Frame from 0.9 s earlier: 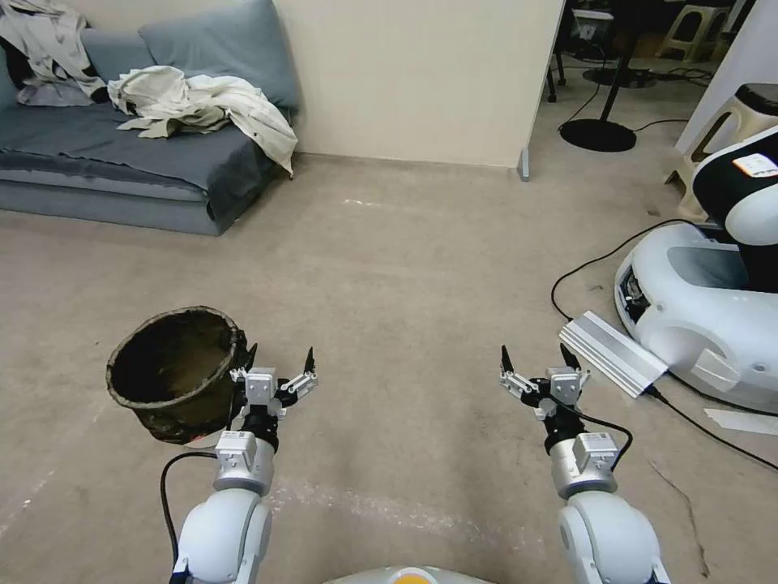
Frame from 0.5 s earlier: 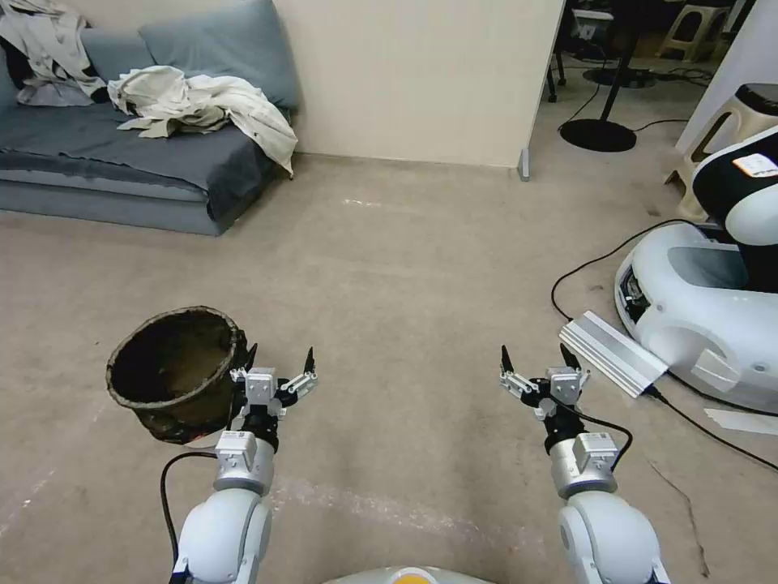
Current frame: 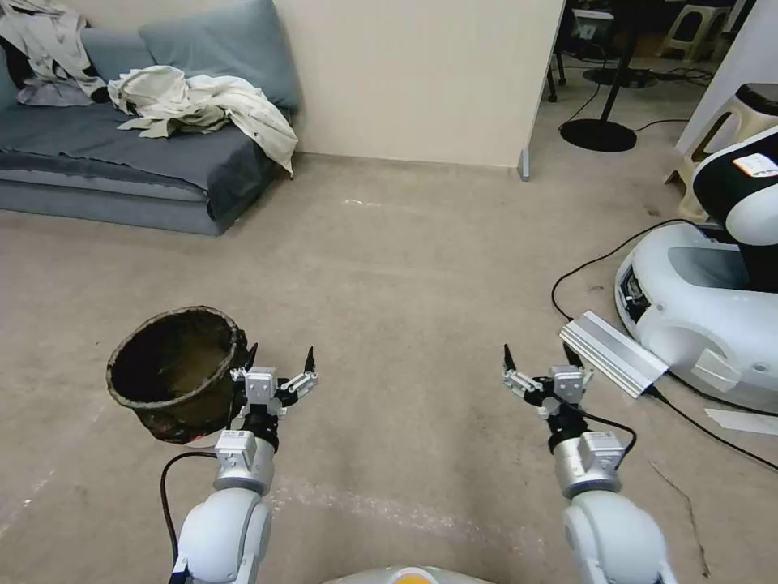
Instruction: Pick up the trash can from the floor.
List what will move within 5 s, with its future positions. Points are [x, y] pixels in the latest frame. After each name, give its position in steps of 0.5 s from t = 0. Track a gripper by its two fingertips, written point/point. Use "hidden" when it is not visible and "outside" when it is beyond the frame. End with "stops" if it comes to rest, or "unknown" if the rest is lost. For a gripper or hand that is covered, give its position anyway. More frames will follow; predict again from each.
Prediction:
trash can with black liner: [177, 374] [190, 368] [203, 362] [216, 356] [271, 343] [325, 329] [362, 321] [367, 331] [365, 358] [366, 384] [367, 388]
robot's left gripper: [259, 345]/[314, 347] [249, 332]/[309, 327] [244, 337]/[304, 331] [237, 339]/[298, 332] [235, 340]/[296, 333] [234, 340]/[295, 333] [231, 341]/[293, 333] [229, 339]/[291, 331] [232, 340]/[292, 331] [235, 339]/[294, 329] [269, 361]/[319, 348]
robot's right gripper: [564, 339]/[506, 341] [609, 307]/[543, 308] [607, 307]/[542, 308] [599, 305]/[537, 306] [595, 305]/[533, 307] [595, 303]/[533, 306] [593, 303]/[531, 308] [589, 303]/[528, 308] [587, 304]/[526, 310] stops

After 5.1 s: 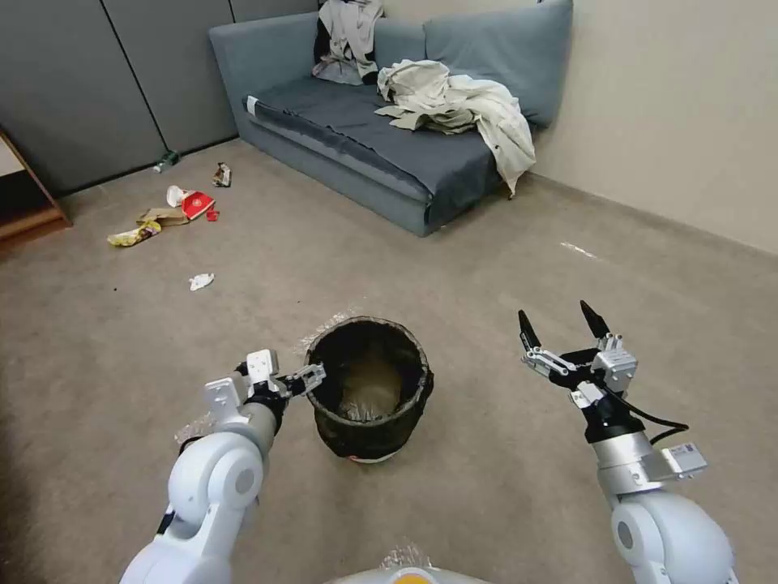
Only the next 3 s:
trash can with black liner: [367, 388] [367, 388] [368, 391] [369, 390] [363, 371] [358, 357] [356, 354]
robot's left gripper: [275, 368]/[323, 355] [293, 378]/[333, 367] [310, 381]/[326, 376] [318, 379]/[319, 379] [310, 367]/[310, 366] [298, 344]/[298, 344] [297, 350]/[297, 350]

